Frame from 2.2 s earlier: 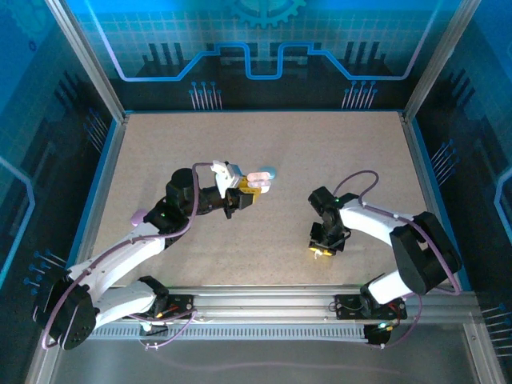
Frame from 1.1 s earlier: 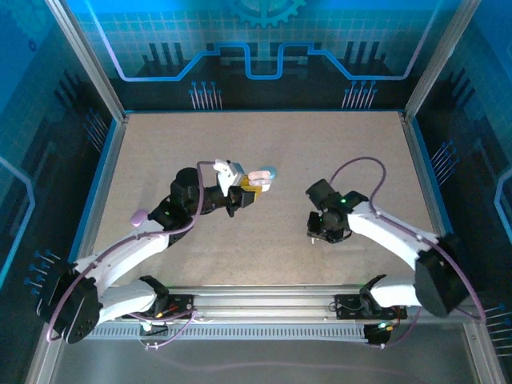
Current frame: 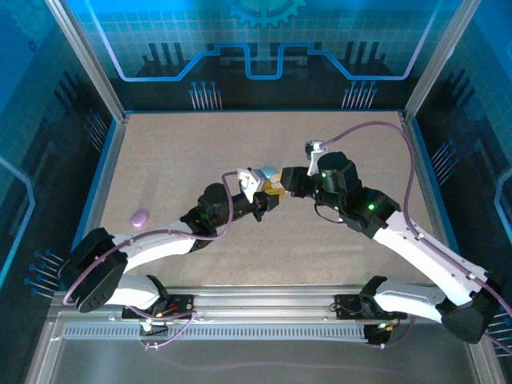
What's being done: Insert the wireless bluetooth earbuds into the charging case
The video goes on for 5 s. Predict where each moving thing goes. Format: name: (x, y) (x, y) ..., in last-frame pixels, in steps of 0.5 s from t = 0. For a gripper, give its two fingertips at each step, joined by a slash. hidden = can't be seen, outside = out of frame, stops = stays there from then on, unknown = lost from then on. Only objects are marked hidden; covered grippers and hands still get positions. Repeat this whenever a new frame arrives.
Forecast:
robot's left gripper: (279, 185)/(283, 190) (279, 184)/(283, 188) (279, 183)/(282, 187) (279, 183)/(282, 187) (279, 183)/(282, 187) (277, 182)/(281, 186) (270, 181)/(274, 186) (268, 183)/(272, 188) (268, 182)/(272, 187) (268, 183)/(271, 188) (271, 187)/(275, 192)
robot's right gripper: (283, 171)/(289, 172) (276, 176)/(282, 176) (275, 178)/(281, 177) (273, 179)/(280, 178) (271, 181)/(282, 179) (278, 175)/(292, 171) (346, 192)/(359, 198) (336, 213)/(350, 221) (334, 214)/(346, 220) (323, 214)/(334, 220) (329, 202)/(341, 206)

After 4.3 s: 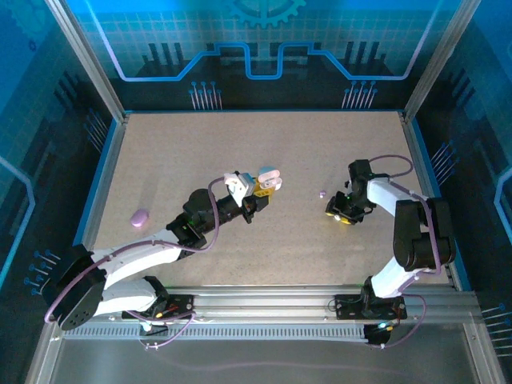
white charging case: (270, 180) (275, 185) (280, 190) (281, 191) (281, 191) (281, 192) (281, 192) (282, 191) (282, 191) (281, 191) (280, 187)
white earbud: (274, 182) (279, 186) (284, 191) (285, 192) (285, 192) (285, 192) (285, 193) (286, 193) (286, 193) (285, 192) (284, 188)
robot's left gripper: (268, 183)/(271, 188) (268, 183)/(272, 188) (278, 192)/(281, 197) (278, 193)/(281, 199) (278, 194)/(281, 200) (278, 194)/(281, 199) (278, 194)/(281, 200) (279, 194)/(282, 199) (279, 194)/(282, 199) (278, 193)/(282, 198) (277, 189)/(281, 195)
robot's right gripper: (329, 213)/(341, 219) (326, 202)/(338, 207) (328, 206)/(340, 211) (328, 213)/(340, 219) (328, 216)/(341, 220) (329, 211)/(340, 213) (328, 214)/(338, 216) (329, 215)/(336, 216) (329, 214)/(336, 215) (315, 178)/(323, 178) (292, 174)/(300, 172)

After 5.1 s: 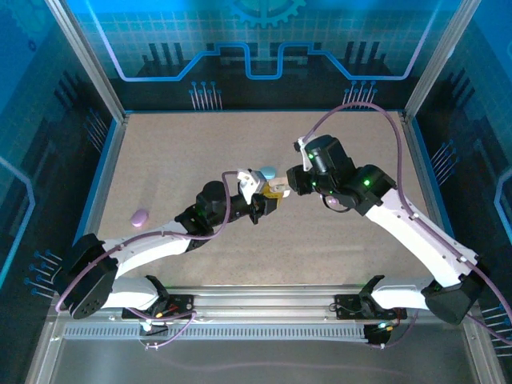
robot's right gripper: (292, 175)/(299, 173) (285, 178)/(292, 175) (284, 182)/(290, 179) (283, 186)/(291, 183) (282, 185)/(291, 181) (284, 181)/(297, 177) (290, 179)/(296, 177) (287, 181)/(296, 179) (288, 166)/(301, 167) (285, 174)/(295, 174) (295, 175)/(306, 176)

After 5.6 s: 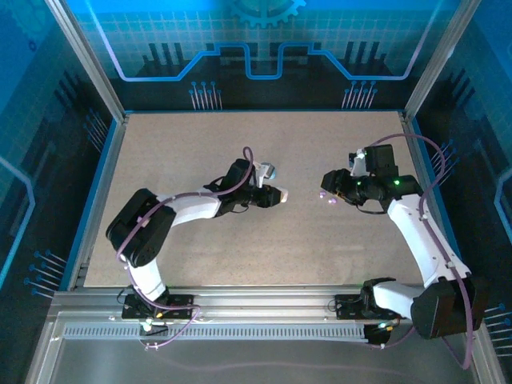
purple charging case: hidden hidden (139, 218) hidden hidden (139, 218) (140, 217) (147, 215) (152, 213) (156, 211) (160, 209)
robot's left gripper: (277, 196)/(281, 196) (271, 197)/(275, 196) (265, 193)/(276, 190) (224, 176)/(242, 174) (132, 216)/(152, 194) (121, 228)/(137, 204) (129, 220)/(148, 200) (139, 217)/(157, 200) (145, 216)/(164, 202) (149, 215)/(168, 206) (154, 212)/(168, 208)
robot's right gripper: (322, 185)/(333, 191) (316, 184)/(325, 191) (316, 185)/(325, 191) (313, 185)/(323, 192) (309, 186)/(318, 193) (307, 186)/(316, 193) (305, 186)/(314, 193) stops

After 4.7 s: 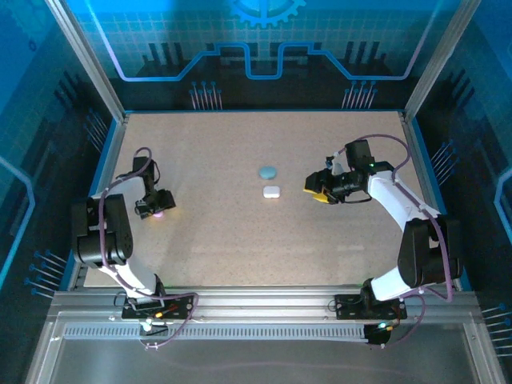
purple charging case: (158, 210) (161, 208) hidden (265, 200) (270, 200) (275, 199) (277, 192) (276, 174) (272, 169) (273, 172) (274, 174)
robot's left gripper: (152, 213)/(169, 207) (159, 210)/(171, 207) (205, 201)/(216, 204) (265, 199)/(271, 208) (273, 199)/(278, 209) (274, 197)/(279, 207) (270, 190)/(279, 209) (261, 169)/(273, 190) (267, 166)/(276, 180) (269, 169)/(274, 178) (271, 171)/(276, 180)
robot's right gripper: (304, 189)/(313, 196) (304, 190)/(313, 196) (307, 190)/(317, 196) (308, 186)/(315, 192) (287, 189)/(293, 195) (278, 195)/(282, 199) (278, 191)/(281, 193) (283, 167)/(284, 170) (277, 166)/(277, 169) (278, 166)/(279, 173) (282, 172)/(286, 177)

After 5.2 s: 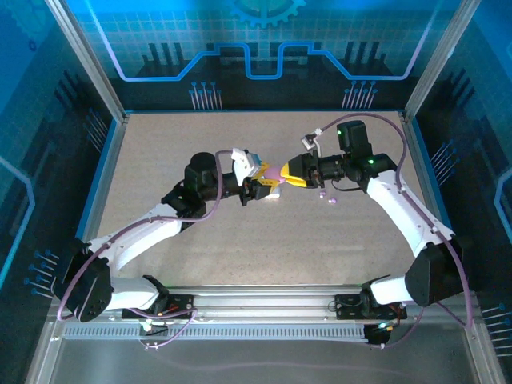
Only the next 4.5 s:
robot's left gripper: (272, 171)/(276, 180) (271, 170)/(275, 181) (265, 164)/(272, 183) (269, 163)/(274, 178) (272, 165)/(275, 176) (272, 166)/(275, 175) (275, 173)/(278, 180) (278, 174)/(281, 182) (278, 178)/(280, 186) (279, 184)/(280, 192)
robot's right gripper: (281, 173)/(285, 178) (281, 174)/(283, 177) (284, 168)/(284, 171) (284, 166)/(284, 169) (282, 168)/(282, 170) (282, 163)/(285, 169) (290, 173)/(301, 166) (286, 183)/(298, 171) (288, 183)/(299, 173) (292, 176)/(304, 168)

